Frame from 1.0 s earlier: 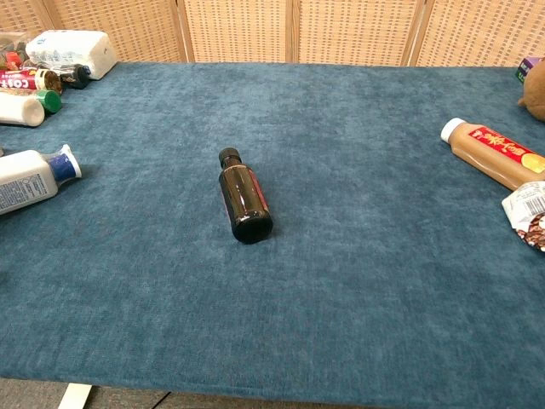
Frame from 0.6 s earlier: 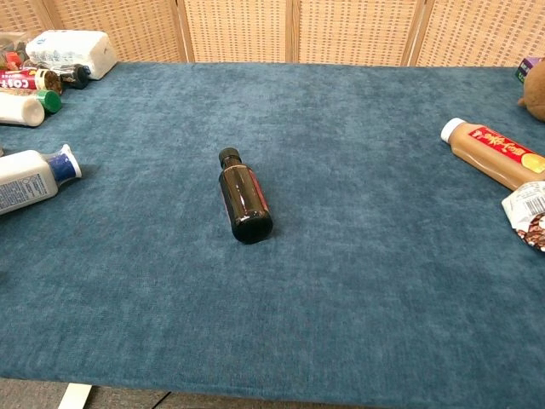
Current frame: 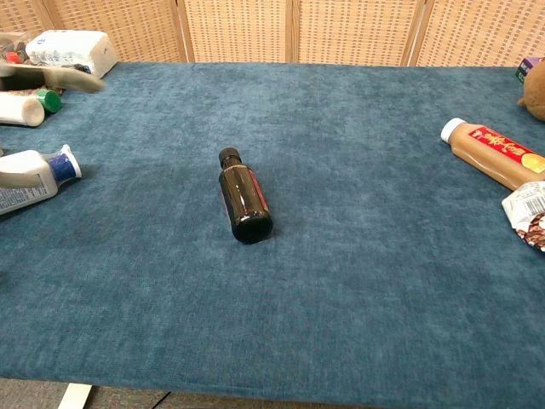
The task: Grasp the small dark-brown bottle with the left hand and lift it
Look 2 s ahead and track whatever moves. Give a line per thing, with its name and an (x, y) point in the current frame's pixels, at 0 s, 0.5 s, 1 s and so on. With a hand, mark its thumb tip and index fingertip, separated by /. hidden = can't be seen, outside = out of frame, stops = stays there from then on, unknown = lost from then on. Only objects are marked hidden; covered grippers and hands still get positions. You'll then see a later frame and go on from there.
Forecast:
small dark-brown bottle: (245, 198) (245, 198) (245, 198) (247, 195) (225, 160)
five-fingered robot hand: (39, 181)/(101, 86) (165, 196)/(228, 118) (228, 218)/(290, 153) (235, 225)/(266, 191) (220, 187)/(237, 150)

